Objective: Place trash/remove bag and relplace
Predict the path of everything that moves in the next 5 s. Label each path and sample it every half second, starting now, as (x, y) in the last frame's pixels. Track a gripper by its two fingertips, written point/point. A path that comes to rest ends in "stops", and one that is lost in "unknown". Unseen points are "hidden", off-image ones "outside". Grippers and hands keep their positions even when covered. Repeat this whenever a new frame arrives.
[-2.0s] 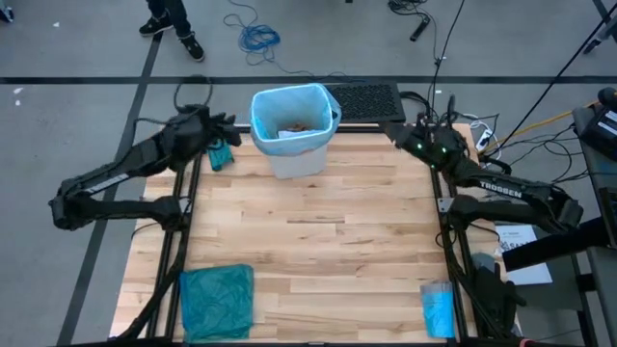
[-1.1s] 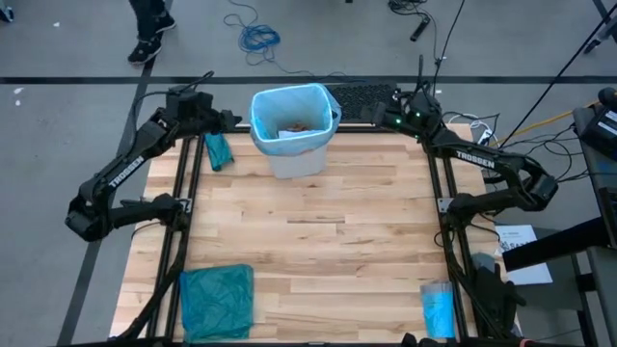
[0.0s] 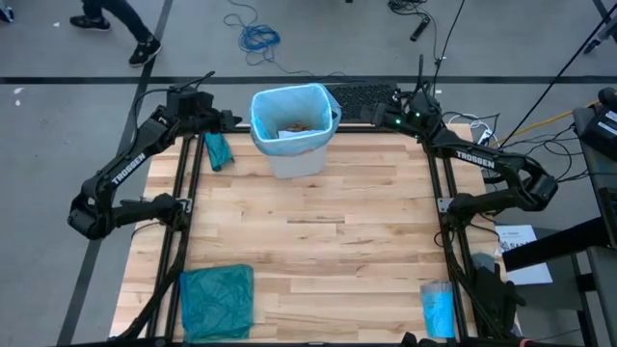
robot's left gripper: (236, 120)/(242, 120) (236, 122)/(242, 121) (235, 121)/(241, 121) (233, 125)/(240, 125) (233, 125)/(239, 125) (233, 125)/(239, 125) (239, 135)/(245, 134) (245, 135)/(247, 131) (243, 132)/(244, 129) (246, 134)/(247, 131) (249, 135)/(250, 133)
robot's right gripper: (350, 106)/(352, 107) (350, 111)/(352, 112) (342, 113)/(345, 115) (335, 116)/(337, 118) (333, 110)/(334, 112) stops

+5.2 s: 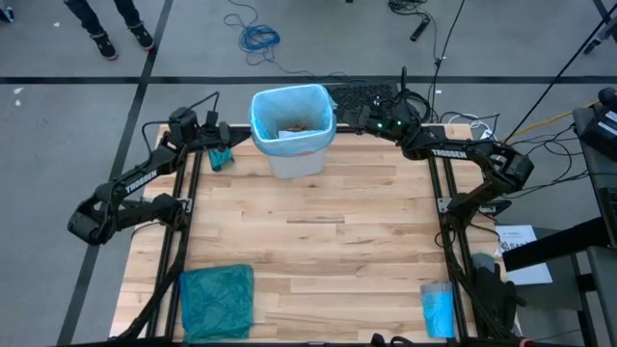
white plastic trash bin: (294, 134) (294, 134) (294, 134) (294, 134) (294, 134) (296, 137) (296, 140) (297, 143) (296, 144) (296, 152) (295, 159)
light blue trash bag: (293, 123) (293, 123) (293, 123) (293, 123) (293, 123) (294, 125) (294, 127) (295, 129) (294, 131) (295, 141) (292, 147)
robot's left gripper: (250, 136)/(252, 134) (250, 134)/(251, 132) (250, 133)/(251, 131) (253, 135)/(255, 133) (254, 130)/(254, 130) (251, 120)/(251, 120) (253, 121)/(253, 121) (254, 129)/(254, 129) (251, 125)/(251, 125) (255, 132)/(255, 132) (252, 131)/(252, 131)
robot's right gripper: (333, 110)/(333, 112) (333, 110)/(333, 112) (333, 110)/(333, 112) (333, 110)/(333, 112) (333, 111)/(333, 112) (336, 108)/(336, 108) (336, 110)/(336, 110) (334, 115)/(334, 115) (334, 116)/(334, 116) (329, 128)/(329, 128) (329, 129)/(329, 129)

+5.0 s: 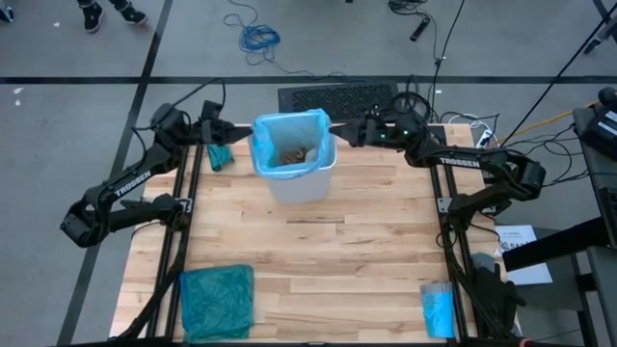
light blue trash bag: (292, 147) (292, 148) (291, 146) (290, 138) (291, 135) (291, 134) (293, 139) stops
robot's left gripper: (252, 131)/(252, 131) (251, 123)/(251, 123) (247, 114)/(247, 114) (240, 104)/(240, 104) (235, 94)/(235, 94) (240, 88)/(240, 88) (259, 98)/(259, 98) (259, 102)/(259, 102) (259, 110)/(256, 111) (241, 98)/(235, 101) (247, 107)/(242, 109)
robot's right gripper: (329, 129)/(329, 129) (327, 123)/(327, 123) (326, 113)/(326, 113) (330, 97)/(330, 97) (326, 96)/(326, 96) (330, 93)/(330, 93) (325, 110)/(325, 110) (325, 117)/(325, 117) (328, 119)/(326, 116) (347, 109)/(344, 104) (342, 126)/(342, 122)

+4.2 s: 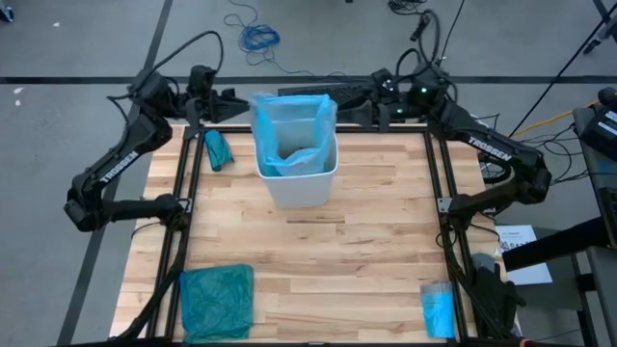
robot's left gripper: (252, 105)/(248, 107) (241, 99)/(235, 102) (246, 112)/(241, 114) (239, 117)/(233, 119) (230, 120)/(223, 123) (240, 132)/(240, 133) (239, 130)/(241, 131) (242, 120)/(242, 120) (259, 118)/(259, 118) (268, 125)/(268, 125) (274, 135)/(274, 135)
robot's right gripper: (336, 114)/(334, 110) (345, 113)/(342, 109) (343, 127)/(343, 123) (358, 120)/(357, 115) (368, 121)/(367, 116) (367, 122)/(368, 117) (356, 156)/(357, 153) (348, 180)/(348, 180) (333, 191)/(333, 191) (330, 184)/(330, 184) (333, 180)/(333, 180)

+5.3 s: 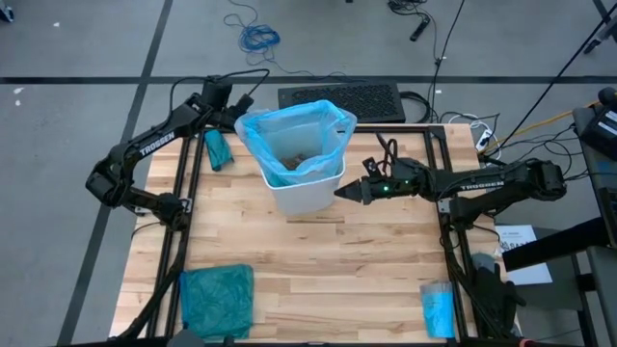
white plastic trash bin: (301, 170) (302, 165) (305, 165) (309, 168) stops
light blue trash bag: (297, 145) (308, 143) (309, 140) (302, 137) (309, 137) (314, 137) stops
robot's left gripper: (274, 136)/(274, 136) (277, 145)/(277, 145) (272, 155)/(272, 155) (276, 166)/(276, 166) (279, 164)/(279, 164) (266, 159)/(266, 159) (248, 146)/(248, 146) (238, 114)/(238, 114) (213, 88)/(213, 88) (238, 93)/(238, 93) (245, 102)/(245, 102)
robot's right gripper: (334, 192)/(334, 192) (335, 176)/(335, 176) (338, 151)/(338, 151) (340, 148)/(340, 148) (343, 141)/(343, 141) (343, 144)/(343, 144) (358, 130)/(358, 130) (382, 104)/(382, 104) (384, 92)/(384, 92) (373, 100)/(373, 100) (361, 125)/(361, 124)

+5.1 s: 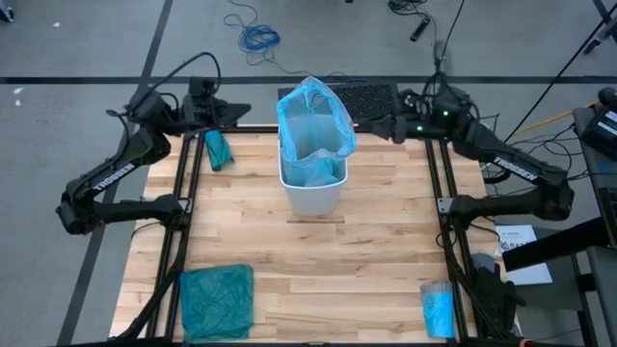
robot's left gripper: (249, 106)/(249, 106) (254, 109)/(254, 109) (255, 111)/(255, 111) (259, 111)/(259, 111) (261, 112)/(261, 112) (261, 112)/(261, 112) (265, 116)/(265, 116) (274, 137)/(274, 137) stops

